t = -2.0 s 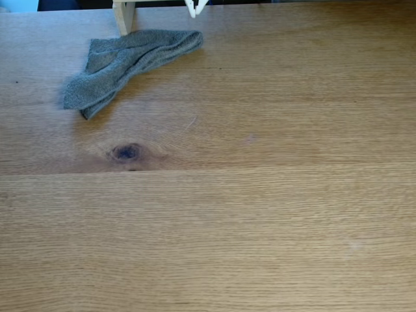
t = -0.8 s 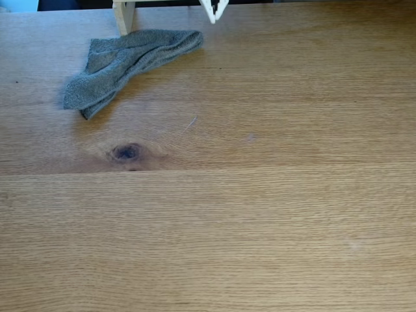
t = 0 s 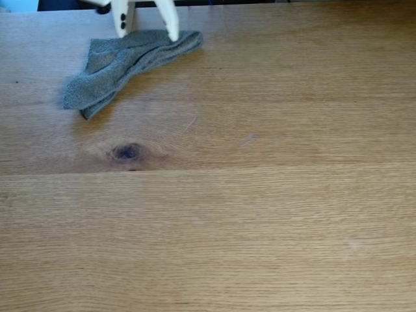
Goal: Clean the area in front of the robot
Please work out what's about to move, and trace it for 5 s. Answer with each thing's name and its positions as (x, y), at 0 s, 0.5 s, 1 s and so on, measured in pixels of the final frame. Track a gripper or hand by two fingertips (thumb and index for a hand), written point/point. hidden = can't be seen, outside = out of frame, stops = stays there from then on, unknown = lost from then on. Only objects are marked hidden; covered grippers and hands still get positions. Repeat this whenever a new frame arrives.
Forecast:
grey cloth: (124, 65) (124, 65) (120, 68) (129, 69) (187, 51) (263, 53) (284, 96) (271, 130) (247, 145) (241, 133) (303, 123)
white robot gripper: (122, 37)/(174, 40) (98, 56)/(143, 68) (108, 68)/(125, 72) (115, 67)/(125, 67) (167, 44)/(182, 38) (242, 47)/(261, 33) (270, 97)/(285, 80) (254, 133)/(273, 118) (228, 148)/(248, 138) (222, 135)/(240, 129) (287, 123)/(305, 117)
human hand: outside (348, 3)/(350, 17) (359, 10)/(359, 26) (398, 3)/(391, 11) outside outside outside outside outside outside outside

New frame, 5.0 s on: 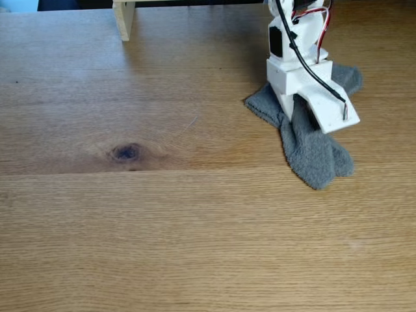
grey cloth: (307, 122) (236, 159) (193, 162) (155, 77) (188, 62) (224, 79) (232, 79) (217, 101) (207, 105) (175, 121) (158, 128)
white robot gripper: (291, 122)/(309, 116) (211, 155)/(232, 152) (163, 148)/(185, 148) (130, 74)/(148, 73) (149, 60)/(169, 58) (199, 71)/(219, 68) (205, 72)/(228, 68) (192, 101)/(214, 97) (184, 108)/(204, 105) (154, 118)/(171, 117) (139, 120)/(153, 120)
human hand: outside outside outside outside outside outside outside outside (406, 57)/(411, 83) (411, 27)/(412, 46) (415, 5)/(413, 19)

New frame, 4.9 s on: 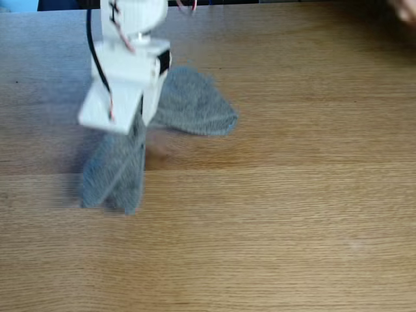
grey cloth: (151, 133) (177, 113) (203, 92) (224, 79) (220, 95) (216, 111) (191, 104) (151, 82) (111, 60) (110, 62) (125, 74)
white robot gripper: (132, 125)/(146, 125) (157, 106)/(173, 106) (183, 88)/(200, 86) (202, 76)/(220, 74) (197, 93)/(217, 91) (192, 110)/(213, 108) (167, 102)/(188, 101) (130, 78)/(147, 77) (93, 54)/(107, 53) (90, 46)/(110, 48) (117, 39)/(137, 42)
human hand: (415, 5)/(413, 19) outside outside outside outside (414, 88)/(415, 112) outside outside outside outside outside

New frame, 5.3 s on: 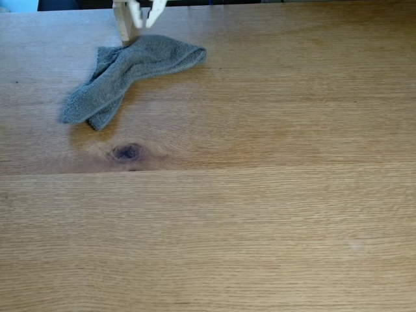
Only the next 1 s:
white robot gripper: (138, 27)/(148, 27) outside (222, 10)/(227, 5)

